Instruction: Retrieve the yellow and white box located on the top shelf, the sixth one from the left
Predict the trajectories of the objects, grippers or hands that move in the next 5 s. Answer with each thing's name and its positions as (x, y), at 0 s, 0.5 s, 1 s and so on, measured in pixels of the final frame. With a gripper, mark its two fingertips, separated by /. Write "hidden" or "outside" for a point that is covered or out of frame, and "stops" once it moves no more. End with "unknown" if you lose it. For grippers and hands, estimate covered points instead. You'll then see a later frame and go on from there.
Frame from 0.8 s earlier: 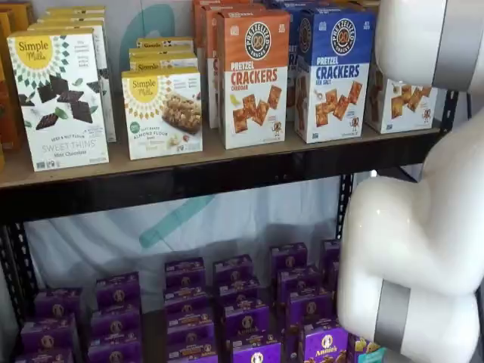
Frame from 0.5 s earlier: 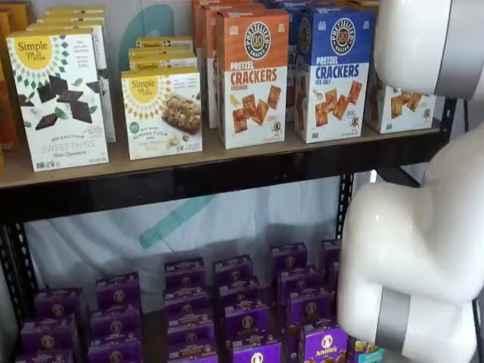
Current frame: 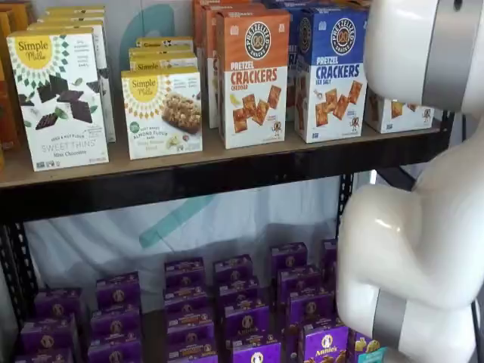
robot gripper: (386, 64)/(451, 66) (382, 65)/(448, 67) (388, 54)/(451, 55) (392, 47)/(454, 47) (392, 44)/(453, 44) (392, 41)/(452, 41) (392, 39)/(451, 39) (392, 41)/(449, 41) stops

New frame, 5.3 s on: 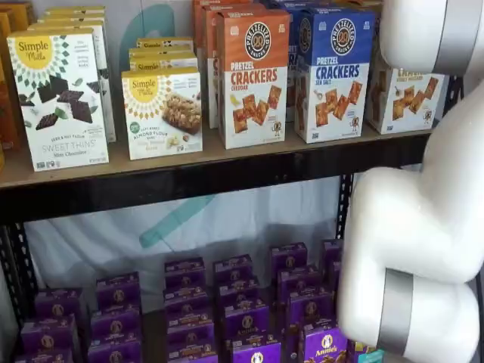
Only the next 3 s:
yellow and white pretzel cracker box: (409, 70) (408, 70) (407, 68) (412, 67) (423, 69) (427, 85) (418, 103)
robot gripper: (393, 40)/(446, 40) (393, 40)/(446, 40) (394, 39)/(447, 39) (397, 39)/(451, 39) (403, 42)/(458, 43) (405, 58)/(464, 60) (400, 75)/(461, 77)

